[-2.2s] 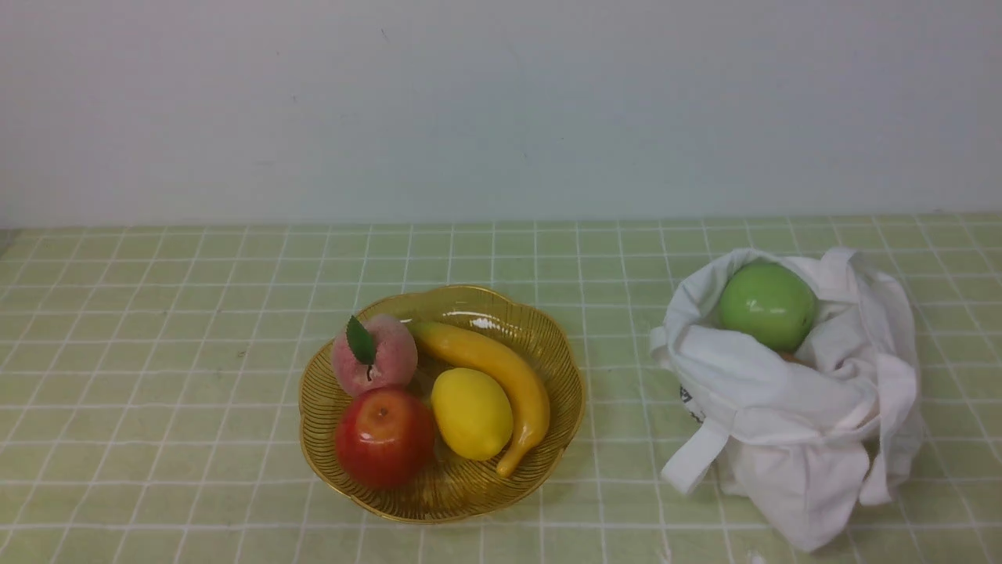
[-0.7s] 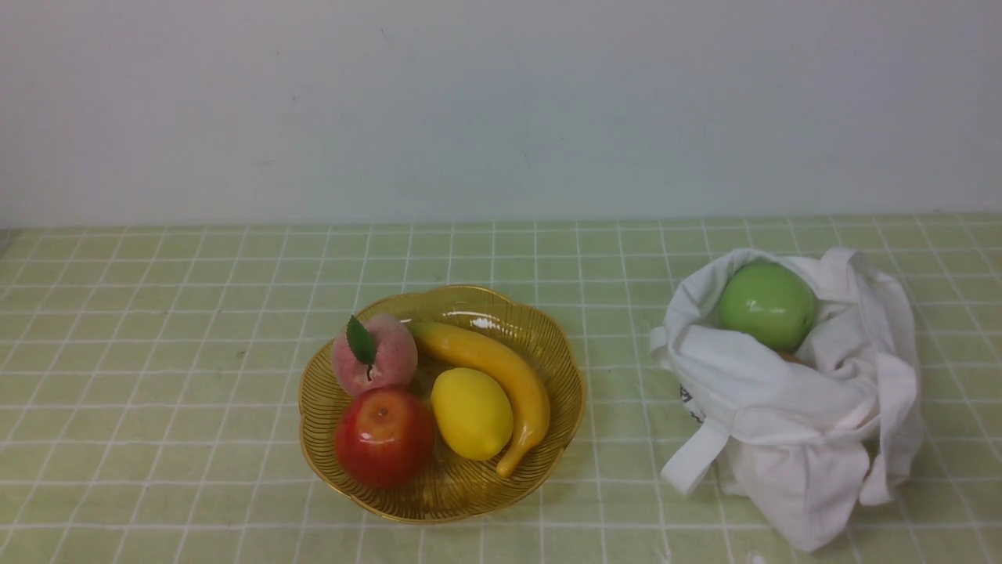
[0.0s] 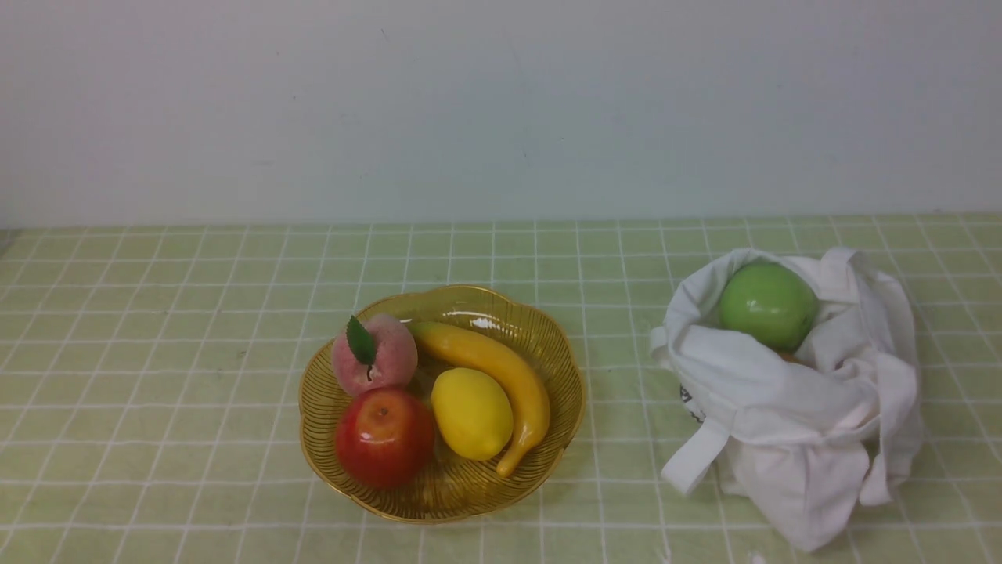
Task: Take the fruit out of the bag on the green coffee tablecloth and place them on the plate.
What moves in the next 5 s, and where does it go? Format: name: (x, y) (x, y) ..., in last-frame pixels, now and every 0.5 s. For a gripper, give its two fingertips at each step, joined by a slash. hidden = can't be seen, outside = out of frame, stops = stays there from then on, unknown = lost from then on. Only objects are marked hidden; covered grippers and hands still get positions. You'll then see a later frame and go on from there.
green apple: (767, 307) (767, 307) (767, 307) (761, 301) (754, 295) (767, 298) (784, 257) (675, 220) (561, 272) (507, 307) (483, 314)
pink peach with leaf: (374, 356) (374, 356) (374, 356) (374, 356) (374, 356) (374, 356) (374, 356) (374, 356) (374, 356) (365, 360) (354, 366)
robot's right gripper: outside (914, 232)/(915, 232) (784, 273)/(820, 270) (735, 300)/(804, 297) (725, 289)/(789, 288) (735, 294)/(796, 292) (783, 245)/(851, 239) (695, 193)/(753, 188) (509, 277)/(562, 254) (492, 299)/(541, 281) (472, 317)/(523, 298)

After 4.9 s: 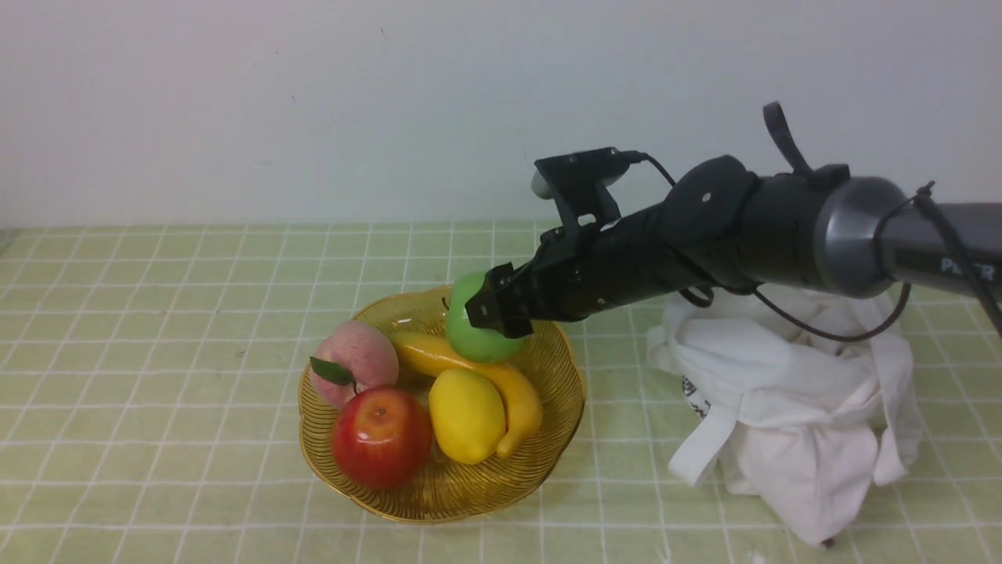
green apple: (487, 316) (468, 306) (463, 312) stops
yellow banana: (482, 381) (487, 395) (490, 403) stops
robot's right gripper: (476, 311)/(523, 294) (469, 313)/(526, 287) (567, 191)/(604, 175) outside outside outside outside outside outside stops

